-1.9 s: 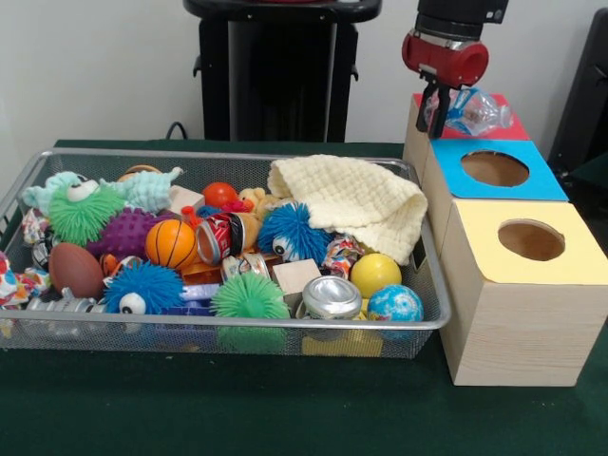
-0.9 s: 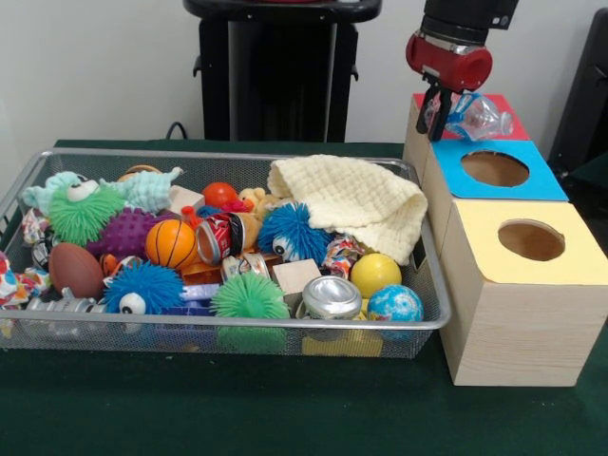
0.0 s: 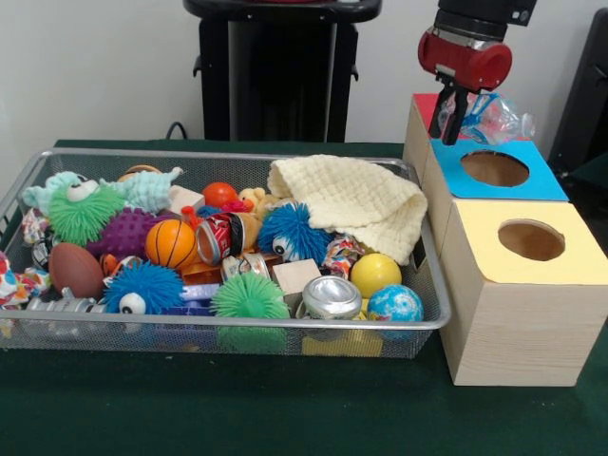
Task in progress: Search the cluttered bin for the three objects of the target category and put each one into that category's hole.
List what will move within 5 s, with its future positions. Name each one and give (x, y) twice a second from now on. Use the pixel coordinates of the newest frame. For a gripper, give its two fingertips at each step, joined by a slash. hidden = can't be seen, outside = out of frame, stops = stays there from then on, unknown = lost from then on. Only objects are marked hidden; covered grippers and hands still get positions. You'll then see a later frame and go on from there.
clear plastic bottle with blue label: (485, 118) (501, 114) (505, 120) (495, 134) (495, 143) (495, 150) (495, 158) stops
gripper: (438, 137)/(434, 135) (453, 134)/(448, 132) (452, 141)/(447, 139) (443, 157)/(438, 154) (444, 163)/(439, 161) (445, 177)/(440, 175) stops

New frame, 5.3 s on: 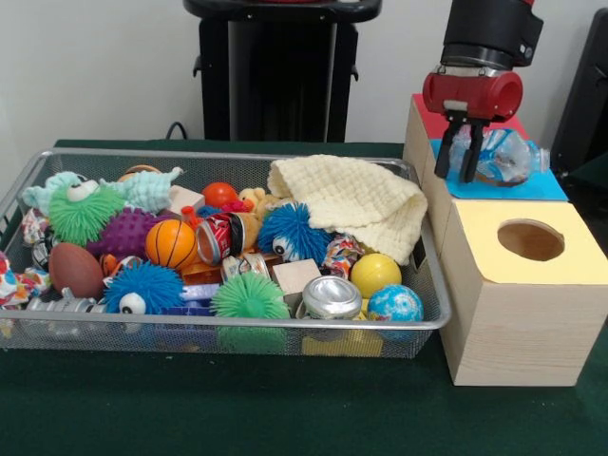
gripper: (451, 176)/(441, 174) (457, 185)/(430, 179) (457, 186)/(430, 180) (452, 183)/(426, 177) (456, 158)/(431, 152) (474, 133)/(448, 128) (479, 128)/(453, 124) (476, 132)/(450, 128) (466, 141)/(441, 135) (449, 154)/(425, 147) (444, 163)/(419, 156)

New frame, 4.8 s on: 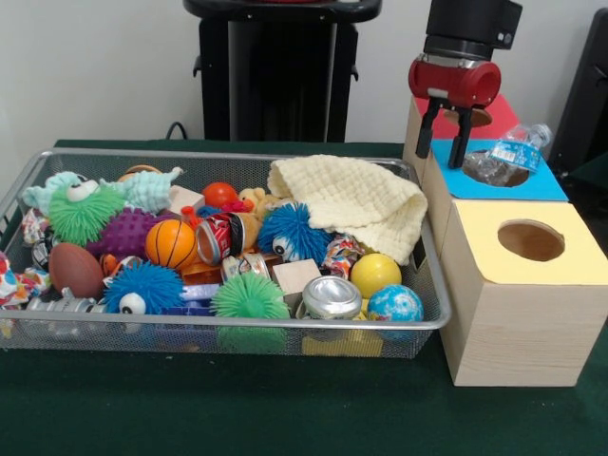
gripper: (443, 162)/(419, 155) (445, 163)/(420, 156) (445, 163)/(421, 156) (446, 164)/(422, 158) (447, 165)/(422, 159) (447, 165)/(422, 159) (447, 165)/(423, 158) (446, 165)/(422, 159) (446, 165)/(422, 159) (446, 164)/(422, 158) (432, 141)/(410, 135)

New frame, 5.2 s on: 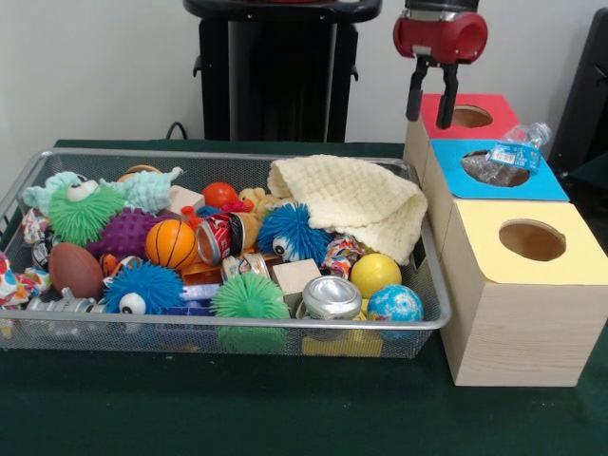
gripper: (431, 126)/(409, 119) (447, 117)/(423, 112) (445, 127)/(421, 121) (436, 139)/(413, 132) (426, 152)/(403, 143) (449, 148)/(425, 140) (452, 145)/(428, 137) (444, 151)/(421, 142) (443, 151)/(420, 143) (445, 141)/(421, 133) (447, 134)/(423, 126)

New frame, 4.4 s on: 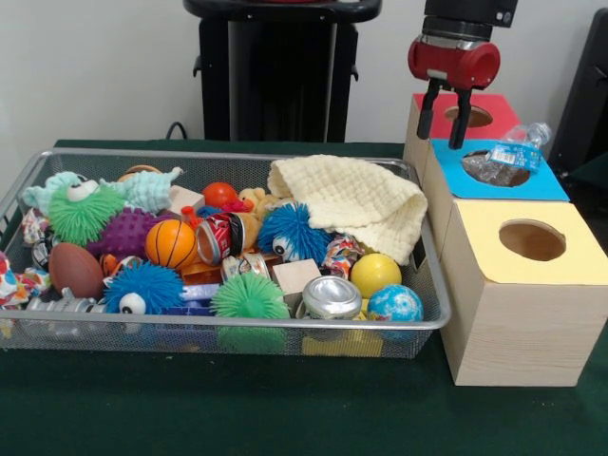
gripper: (443, 144)/(420, 136) (447, 134)/(423, 127) (462, 132)/(437, 124) (492, 135)/(463, 129) (482, 158)/(455, 150) (480, 166)/(453, 158) (482, 167)/(453, 159) (483, 166)/(455, 158) (483, 166)/(455, 158) (487, 164)/(459, 155) (503, 139)/(474, 131)

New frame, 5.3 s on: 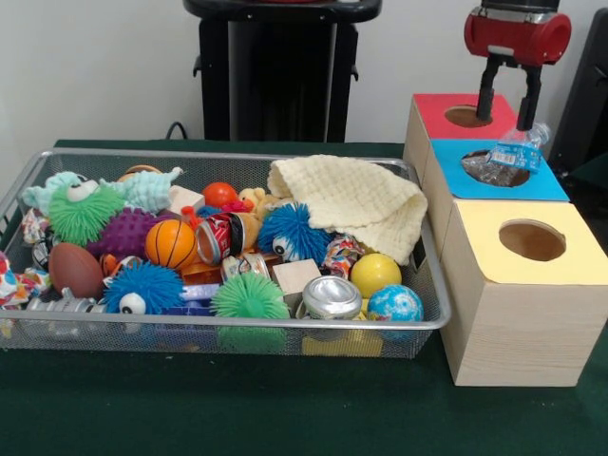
clear plastic bottle with blue label: (505, 158) (505, 158) (505, 158) (505, 158) (505, 158) (505, 157) (506, 156) (510, 151) (508, 152) (506, 163) (503, 175)
gripper: (511, 120)/(485, 114) (490, 116)/(490, 116) (482, 124)/(482, 124) (479, 157)/(479, 157) (479, 193)/(479, 193) (479, 193)/(479, 193) (486, 180)/(486, 180) (495, 152)/(495, 152) (494, 158)/(494, 158) (482, 186)/(482, 186) (467, 203)/(467, 203)

